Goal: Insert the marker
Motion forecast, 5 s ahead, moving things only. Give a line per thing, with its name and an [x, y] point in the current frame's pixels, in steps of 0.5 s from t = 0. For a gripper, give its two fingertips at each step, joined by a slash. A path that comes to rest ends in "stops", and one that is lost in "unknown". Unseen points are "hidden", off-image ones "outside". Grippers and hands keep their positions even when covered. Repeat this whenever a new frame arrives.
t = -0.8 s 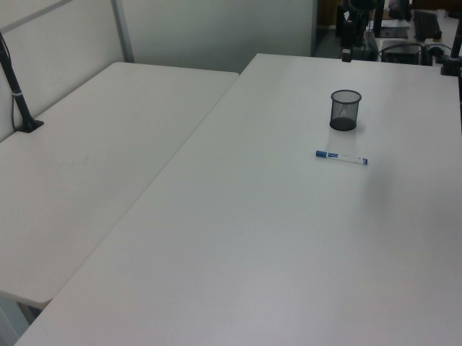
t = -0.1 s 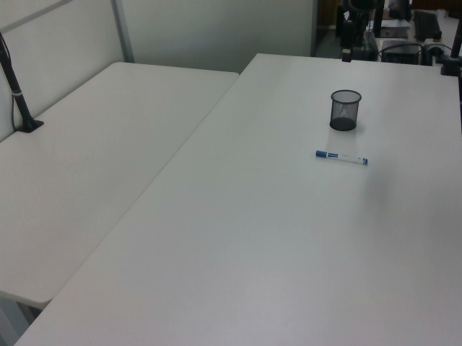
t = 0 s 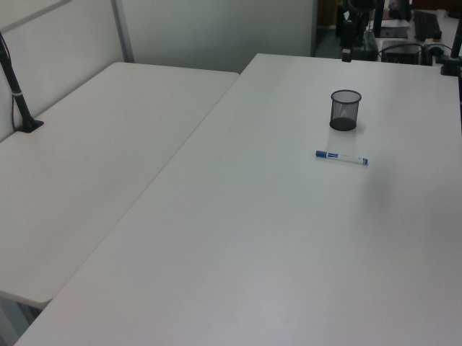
blue and white marker: [341, 158] [341, 158] [341, 158] [341, 158] [341, 158] [341, 158] [336, 146] [330, 107] [333, 68] [340, 69] [342, 82]
gripper: [357, 47]/[346, 61] [356, 47]/[347, 61] [352, 63]/[349, 81] [338, 101]/[332, 120] [333, 134]/[324, 152] [329, 145]/[321, 160] [320, 150]/[318, 153] [312, 96]/[309, 99] [318, 51]/[315, 53] [327, 54]/[324, 56] [330, 70]/[327, 73]

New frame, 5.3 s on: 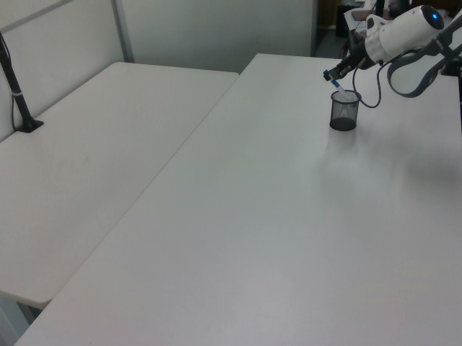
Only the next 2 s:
blue and white marker: [340, 89] [338, 100] [347, 107] stops
gripper: [329, 76]/[326, 78] [328, 77]/[325, 80] [332, 67]/[321, 76] [332, 55]/[317, 67] [345, 34]/[330, 46]

